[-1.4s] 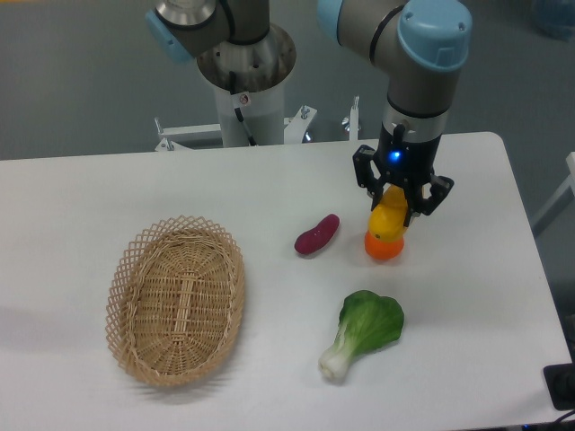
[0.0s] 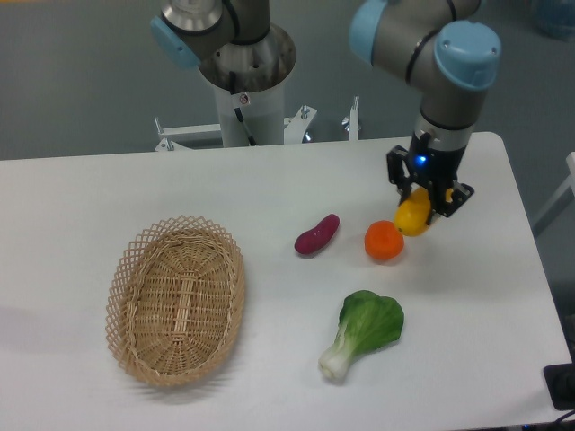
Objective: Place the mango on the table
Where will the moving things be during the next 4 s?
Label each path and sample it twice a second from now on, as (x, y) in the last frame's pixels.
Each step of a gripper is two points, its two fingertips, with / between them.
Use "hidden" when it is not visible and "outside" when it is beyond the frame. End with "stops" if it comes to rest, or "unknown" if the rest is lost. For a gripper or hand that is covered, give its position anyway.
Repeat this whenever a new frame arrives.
gripper: (426, 218)/(406, 204) (435, 231)/(418, 217) (431, 218)/(417, 204) (422, 214)/(408, 198) (424, 217)/(401, 191) (434, 217)/(405, 187) (455, 210)/(420, 181) (477, 190)/(434, 161) (482, 192)/(437, 162)

